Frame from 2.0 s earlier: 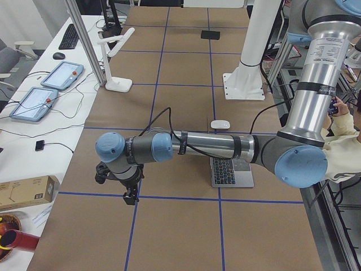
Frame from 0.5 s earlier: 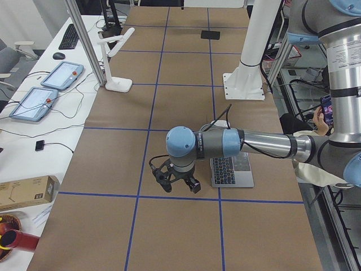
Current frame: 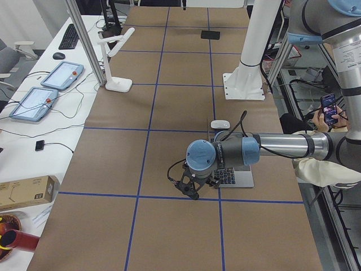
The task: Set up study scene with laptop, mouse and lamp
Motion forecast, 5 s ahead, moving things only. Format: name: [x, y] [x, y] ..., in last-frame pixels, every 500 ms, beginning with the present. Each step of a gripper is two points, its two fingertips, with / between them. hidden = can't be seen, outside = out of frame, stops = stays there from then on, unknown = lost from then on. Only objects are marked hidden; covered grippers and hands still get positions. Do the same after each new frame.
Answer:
grey laptop: [226, 159] [226, 159] [226, 159] [226, 159] [226, 159] [226, 159] [226, 159] [226, 158] [225, 155] [225, 153] [214, 136]
robot's left gripper: [210, 184]/[192, 173] [213, 180]/[193, 171] [213, 173]/[194, 168] [220, 172]/[200, 168] [219, 163]/[200, 160] [219, 152]/[200, 151] [218, 146]/[201, 146] [212, 145]/[207, 145] [212, 141]/[211, 141] [212, 136]/[211, 136] [202, 122]/[201, 122]

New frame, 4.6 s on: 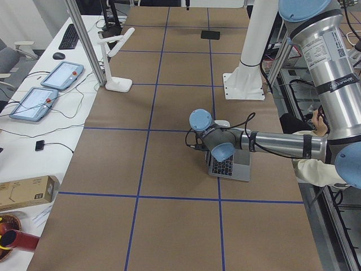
grey laptop: [224, 151] [211, 132] [198, 115] [186, 102] [174, 92] [167, 89] [160, 87] [153, 86] [148, 85] [146, 86] [144, 86]
robot's left gripper: [211, 134]/[210, 134] [199, 117]/[198, 116] [187, 97]/[186, 97] [174, 79]/[173, 79] [161, 68]/[161, 68] [156, 65]/[155, 65] [152, 66]/[151, 66] [146, 68]/[145, 68] [140, 69]/[139, 69] [139, 70]/[138, 69] [147, 72]/[137, 67]
robot's right gripper: [188, 9]/[187, 5] [191, 10]/[191, 5] [194, 9]/[193, 5] stops

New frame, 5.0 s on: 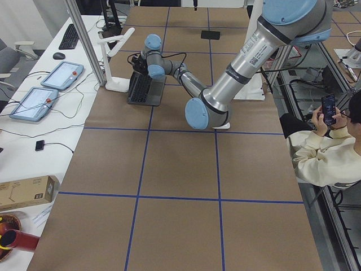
black mouse pad: [210, 35] [210, 35] [210, 35] [210, 35] [210, 35] [210, 35] [211, 35] [211, 36] [205, 36] [196, 35] [188, 35]
robot's left gripper: [147, 73]/[137, 67] [150, 76]/[138, 66] [150, 85]/[140, 71] [154, 82]/[145, 68] [155, 79]/[148, 63] [157, 76]/[150, 60] [157, 76]/[151, 60] [158, 76]/[151, 60] [158, 77]/[152, 61] [157, 89]/[152, 73] [154, 104]/[150, 88]
robot's right gripper: [196, 10]/[195, 5] [196, 10]/[195, 6] [199, 15]/[200, 13] [202, 20]/[203, 20] [206, 25]/[207, 26] [207, 29]/[207, 29] [207, 32]/[207, 32] [207, 34]/[207, 33] [205, 34]/[205, 34] [196, 31]/[196, 30] [185, 29]/[185, 29]

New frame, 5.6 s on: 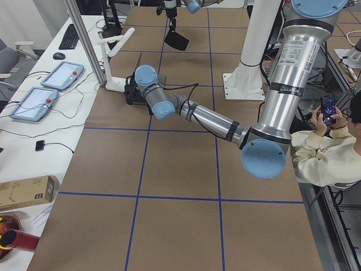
black mouse pad: [177, 41] [174, 44] [172, 53] [170, 66] stops
robot's left gripper: [152, 111]/[149, 95] [152, 113]/[150, 96] [152, 113]/[150, 97] [152, 113]/[150, 97] [153, 117]/[150, 101] [168, 123]/[165, 109] [190, 124]/[188, 111] [210, 123]/[209, 111] [219, 126]/[219, 115] [220, 130]/[220, 120] [219, 130]/[220, 120]
robot's right gripper: [173, 34]/[173, 33] [171, 38]/[171, 37] [168, 39]/[168, 39] [166, 42]/[167, 38] [165, 42]/[168, 35] [170, 42]/[173, 35] [178, 40]/[179, 33] [180, 38]/[180, 31] stops

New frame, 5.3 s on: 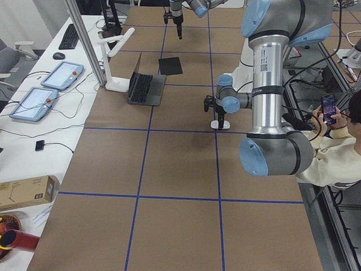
white mouse: [221, 124] [221, 124] [221, 125] [220, 124] [208, 107] [196, 91] [188, 79] [180, 69] [173, 60] [174, 61] [174, 68]
robot's left gripper: [220, 130]/[220, 120] [219, 132]/[220, 122] [219, 132]/[220, 122] [219, 129]/[219, 122] [208, 113]/[208, 106] [195, 94]/[195, 87] [188, 82]/[188, 75] [180, 69]/[180, 62] [174, 64]/[173, 57] [175, 66]/[175, 60] [179, 66]/[177, 58]
robot's right gripper: [180, 38]/[180, 30] [180, 38]/[180, 30] [180, 37]/[180, 30] [180, 37]/[180, 30] [180, 37]/[180, 30] [177, 33]/[176, 26] [173, 26]/[172, 19] [175, 19]/[172, 13] [175, 17]/[172, 10] [173, 15]/[171, 9] [173, 14]/[171, 8]

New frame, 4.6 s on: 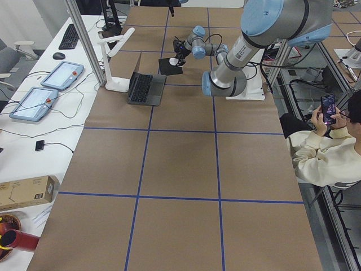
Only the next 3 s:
robot's left gripper: [176, 66]/[175, 60] [179, 65]/[178, 56] [177, 69]/[177, 59] [162, 83]/[164, 74] [141, 111]/[145, 100] [128, 148]/[134, 132] [119, 190]/[126, 170]
robot's right gripper: [173, 15]/[171, 9] [172, 14]/[171, 7] [171, 12]/[171, 6] [171, 8]/[171, 2] stops

